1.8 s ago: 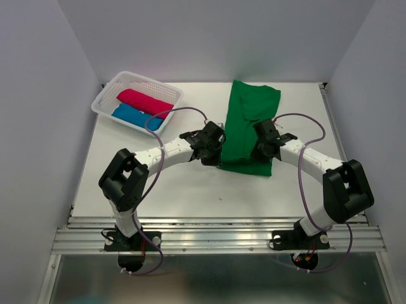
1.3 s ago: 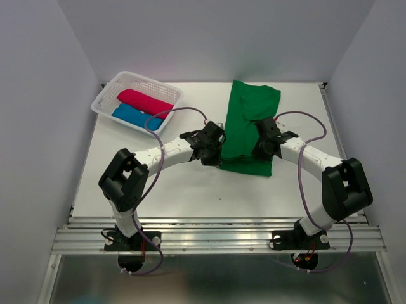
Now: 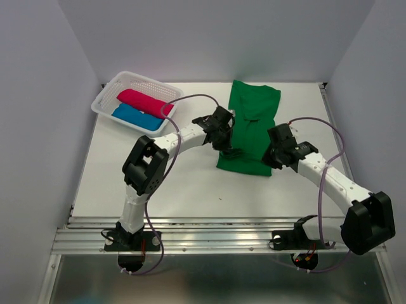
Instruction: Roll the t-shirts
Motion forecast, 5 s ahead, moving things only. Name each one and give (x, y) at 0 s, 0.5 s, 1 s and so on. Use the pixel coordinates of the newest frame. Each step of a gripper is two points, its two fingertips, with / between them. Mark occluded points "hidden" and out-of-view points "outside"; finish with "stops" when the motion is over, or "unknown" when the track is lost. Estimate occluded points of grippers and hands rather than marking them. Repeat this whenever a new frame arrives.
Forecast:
green t-shirt: (249, 129) (249, 129) (249, 129) (249, 129) (249, 129) (249, 129) (250, 129) (248, 134) (246, 141) stops
robot's left gripper: (230, 151)/(230, 151) (224, 143)/(224, 143) (210, 163)/(222, 162) (212, 167)/(222, 165) (215, 168)/(219, 168) (215, 167)/(222, 166) (219, 165)/(219, 165) (217, 171)/(217, 171) (218, 185)/(218, 185) (217, 185)/(217, 185) (218, 180)/(218, 180)
robot's right gripper: (264, 161)/(264, 161) (262, 165)/(262, 165) (270, 176)/(277, 180) (269, 176)/(275, 180) (271, 176)/(273, 177) (269, 172)/(274, 176) (271, 176)/(271, 176) (271, 181)/(271, 181) (271, 190)/(271, 190) (274, 187)/(274, 187) (274, 181)/(274, 181)

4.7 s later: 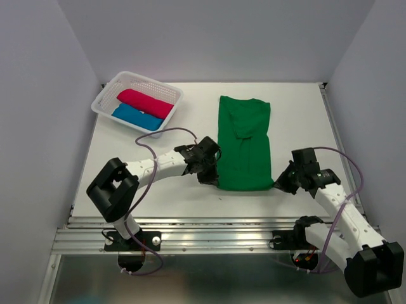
robot's left gripper: (218, 184)/(218, 184) (217, 177)/(217, 177) (217, 169)/(217, 169) (217, 160)/(217, 160) (213, 159)/(217, 157) (211, 150)/(218, 147) (219, 151)/(219, 151) (222, 156)/(222, 156) (221, 150)/(221, 150) (219, 148)/(219, 148) (219, 162)/(219, 162)
robot's right gripper: (274, 184)/(274, 184) (275, 177)/(275, 177) (273, 170)/(273, 170) (272, 162)/(272, 162) (270, 161)/(270, 161) (270, 158)/(270, 158) (269, 150)/(278, 157) (269, 155)/(269, 155) (266, 160)/(266, 160) (268, 150)/(268, 150) (264, 166)/(264, 166)

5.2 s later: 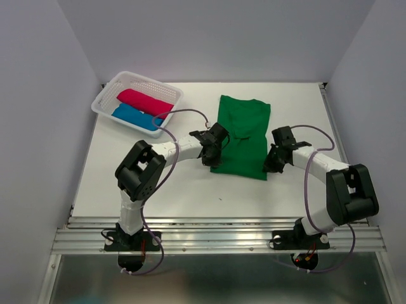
green t-shirt: (242, 137) (241, 138) (240, 138) (240, 138) (240, 138) (240, 138) (240, 138) (240, 138) (239, 141) (237, 146) (235, 153)
robot's left gripper: (216, 167)/(216, 167) (212, 159)/(212, 159) (203, 173)/(211, 172) (205, 173)/(212, 170) (210, 172)/(213, 171) (207, 172)/(213, 170) (205, 172)/(211, 169) (211, 170)/(212, 169) (212, 173)/(212, 173) (212, 185)/(212, 185) (210, 191)/(210, 191)
robot's right gripper: (264, 170)/(264, 170) (267, 161)/(270, 163) (263, 178)/(271, 184) (261, 179)/(269, 184) (261, 179)/(265, 182) (263, 180)/(263, 180) (263, 180)/(263, 180) (263, 180)/(263, 180) (264, 180)/(264, 180) (268, 179)/(268, 179) (271, 183)/(271, 183)

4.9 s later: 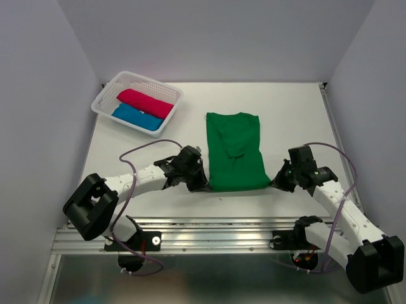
robot's left gripper: (211, 189)/(211, 189) (212, 190)/(212, 190) (211, 178)/(211, 178) (211, 173)/(211, 173) (209, 169)/(210, 169) (205, 147)/(209, 145) (220, 159)/(220, 159) (220, 166)/(220, 166) (217, 152)/(217, 152) (204, 147)/(204, 147) (199, 165)/(201, 164)
robot's right gripper: (271, 184)/(271, 184) (271, 178)/(271, 178) (270, 173)/(270, 173) (270, 167)/(270, 167) (266, 162)/(271, 164) (264, 152)/(272, 157) (261, 160)/(261, 160) (259, 164)/(259, 164) (261, 156)/(261, 156) (260, 156)/(260, 156) (240, 166)/(240, 166)

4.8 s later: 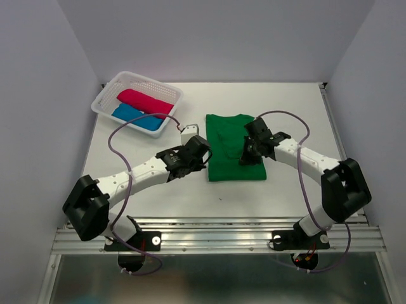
green t-shirt: (235, 148) (235, 148) (235, 148) (235, 148) (235, 148) (235, 148) (235, 149) (235, 152) (238, 160) (238, 158) (239, 156)
robot's left gripper: (199, 163)/(199, 163) (199, 170)/(203, 170) (203, 179)/(211, 177) (206, 181)/(216, 177) (206, 180)/(215, 176) (208, 180)/(216, 176) (212, 179)/(212, 179) (210, 185)/(210, 185) (210, 187)/(210, 187) (212, 185)/(212, 185) (211, 178)/(211, 178)
robot's right gripper: (240, 162)/(241, 162) (241, 144)/(245, 145) (266, 171)/(274, 176) (262, 178)/(271, 186) (261, 178)/(270, 186) (262, 176)/(268, 181) (264, 180)/(264, 180) (266, 181)/(266, 181) (268, 190)/(268, 190) (271, 183)/(271, 183) (271, 177)/(271, 177)

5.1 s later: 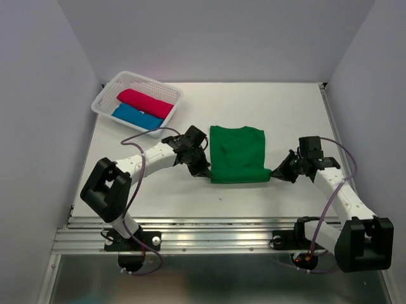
robot's left gripper: (211, 175)/(211, 175) (210, 165)/(210, 165) (206, 151)/(215, 147) (219, 154)/(219, 154) (231, 173)/(231, 173) (226, 168)/(226, 168) (227, 167)/(227, 167) (227, 163)/(227, 163) (224, 162)/(224, 162) (218, 159)/(218, 159) (214, 158)/(214, 158)
robot's right gripper: (271, 174)/(271, 174) (269, 167)/(269, 167) (267, 150)/(273, 155) (272, 153)/(272, 153) (257, 174)/(257, 174) (255, 165)/(255, 165) (254, 161)/(254, 161) (240, 158)/(240, 158) (243, 146)/(243, 146) (263, 157)/(263, 157) (266, 158)/(266, 158)

